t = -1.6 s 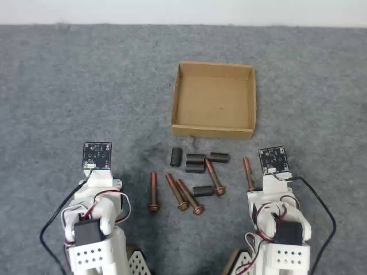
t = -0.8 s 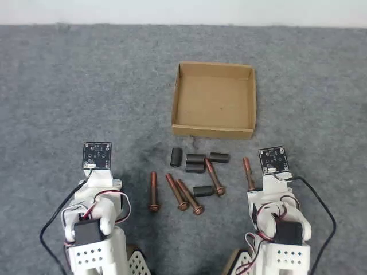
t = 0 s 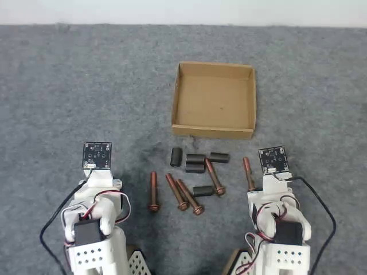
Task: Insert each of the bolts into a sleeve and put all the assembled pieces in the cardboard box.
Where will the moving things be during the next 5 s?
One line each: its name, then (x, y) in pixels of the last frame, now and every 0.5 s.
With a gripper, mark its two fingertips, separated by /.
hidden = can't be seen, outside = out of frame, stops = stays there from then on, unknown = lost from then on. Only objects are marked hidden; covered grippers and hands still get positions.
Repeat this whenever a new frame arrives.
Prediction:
left gripper: (103, 170)/(108, 170) (104, 169)/(109, 169) (105, 166)/(110, 166) (102, 162)/(107, 162) (100, 159)/(105, 158) (99, 159)/(105, 158) (99, 159)/(104, 158) (98, 158)/(109, 155) (97, 158)/(112, 155) stops
right gripper: (262, 174)/(267, 174) (261, 174)/(266, 174) (260, 172)/(265, 171) (254, 160)/(262, 159) (246, 152)/(256, 149) (229, 156)/(239, 148) (213, 161)/(223, 147) (216, 163)/(222, 146) (219, 164)/(222, 149) (220, 163)/(222, 151) (225, 155)/(226, 145)

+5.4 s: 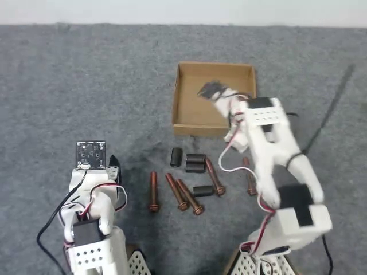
copper bolt: (249, 176) (249, 176) (249, 176) (249, 176) (249, 176) (249, 176) (249, 176) (249, 177) (244, 177) (240, 177) (237, 177)
left gripper: (97, 158)/(112, 155) (97, 158)/(112, 155) (98, 153)/(114, 150) (101, 142)/(119, 140) (110, 129)/(131, 129) (166, 142)/(187, 146) (208, 160)/(228, 165) (229, 165)/(249, 170) (229, 165)/(248, 171) (228, 164)/(247, 172) (226, 165)/(245, 174)
right gripper: (236, 136)/(243, 128) (282, 150)/(292, 149) (304, 174)/(314, 175) (309, 182)/(319, 184) (314, 188)/(323, 191) stops

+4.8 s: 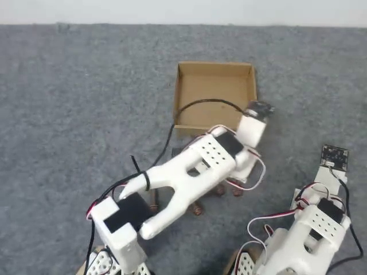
copper bolt: (237, 177) (237, 177) (237, 177) (237, 177) (237, 177) (233, 178) (225, 173) (222, 166) stops
left gripper: (228, 164)/(246, 172) (224, 168)/(243, 176) (225, 162)/(245, 164) (229, 164)/(244, 167) (233, 167)/(243, 169) (231, 167)/(239, 169) (208, 148)/(216, 150) (184, 128)/(194, 129) (198, 142)/(212, 146) (209, 152)/(226, 157) (213, 156)/(230, 161)

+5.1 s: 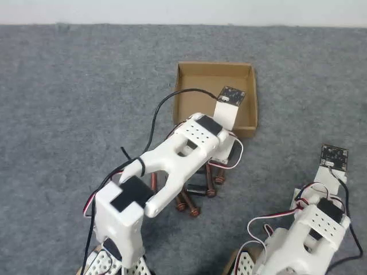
copper bolt: (222, 166) (222, 166) (216, 159) (209, 151) (183, 136) (140, 130) (143, 132) (143, 132) hidden hidden (140, 126)
black sleeve: (197, 190) (197, 190) (193, 189) (190, 188) stops
left gripper: (214, 157)/(231, 162) (218, 159)/(231, 163) (213, 150)/(223, 153) (208, 141)/(216, 143) (180, 122)/(187, 124) (138, 118)/(144, 119) (143, 123)/(149, 128) (142, 125)/(149, 131) (140, 137)/(150, 149) (129, 133)/(143, 138) (123, 124)/(138, 119)

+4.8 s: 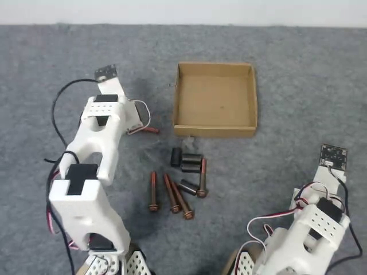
black sleeve: hidden hidden hidden hidden hidden hidden hidden hidden hidden (231, 108) (214, 95)
copper bolt: (140, 128) (140, 123) (139, 122) (137, 123) (134, 125) (130, 136) (114, 156) (104, 169) stops
left gripper: (122, 127)/(138, 123) (125, 121)/(138, 114) (127, 120)/(137, 111) (126, 120)/(135, 114) (126, 121)/(133, 116) (124, 129)/(131, 126) (109, 147)/(116, 146) (99, 160)/(106, 159) stops
right gripper: (311, 188)/(321, 191) (311, 188)/(321, 191) (311, 188)/(321, 191) (311, 188)/(321, 191) (311, 188)/(321, 191) (311, 188)/(321, 191) (292, 158)/(302, 159) (255, 135)/(266, 133) (237, 123)/(249, 120) (225, 109)/(237, 108) (208, 96)/(220, 94)

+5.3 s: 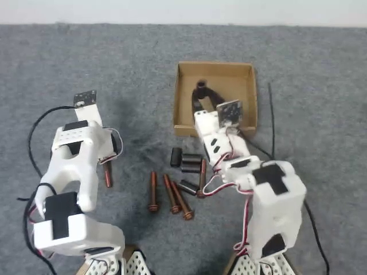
black sleeve: (201, 89) (201, 113) (207, 136) (211, 134) (210, 135) (210, 135) (208, 136) (208, 136) (208, 136) hidden hidden
copper bolt: (107, 168) (107, 168) (107, 168) (110, 161) (116, 125) (131, 71) (185, 74) (195, 83) (198, 91) (202, 97) (206, 103)
left gripper: (102, 159)/(108, 158) (102, 159)/(108, 158) (102, 159)/(108, 158) (105, 152)/(112, 151) (111, 116)/(119, 116) (127, 64)/(136, 64) (181, 68)/(190, 69) (191, 78)/(200, 79) (193, 87)/(203, 89) (197, 93)/(207, 96) (201, 99)/(211, 103)
right gripper: (196, 91)/(207, 88) (194, 114)/(206, 112) (201, 136)/(213, 134) (205, 135)/(217, 132) (204, 136)/(217, 133) stops

